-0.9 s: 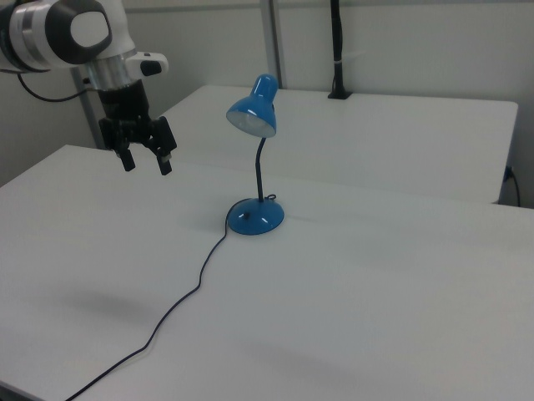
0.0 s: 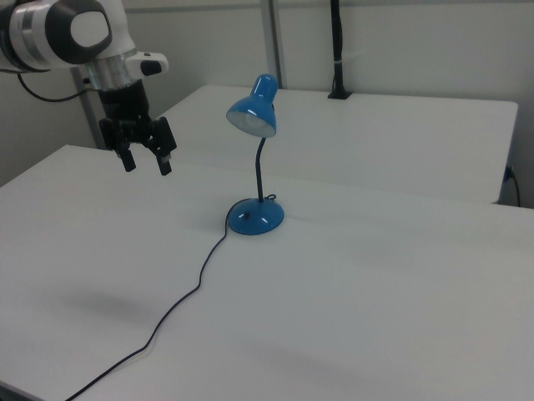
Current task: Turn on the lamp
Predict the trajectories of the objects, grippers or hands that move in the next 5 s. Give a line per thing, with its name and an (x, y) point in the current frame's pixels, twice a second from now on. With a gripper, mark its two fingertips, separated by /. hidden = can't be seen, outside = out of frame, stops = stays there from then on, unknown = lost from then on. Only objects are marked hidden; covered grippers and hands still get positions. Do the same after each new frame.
gripper: (166, 173)/(133, 170) (157, 178)/(146, 177) (166, 181)/(166, 181) (206, 204)/(205, 204) (230, 217)/(230, 217) (243, 212)/(243, 212) (249, 211)/(249, 211) (250, 214)/(250, 214) (253, 212)/(253, 212) (256, 206)/(255, 206) (209, 202)/(209, 202)

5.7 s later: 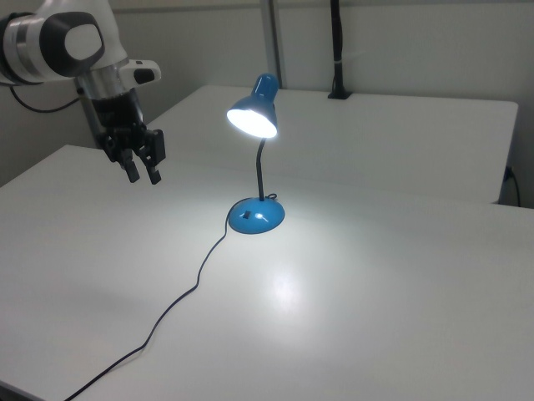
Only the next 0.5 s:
gripper: (156, 182)/(138, 181) (170, 176)/(136, 173)

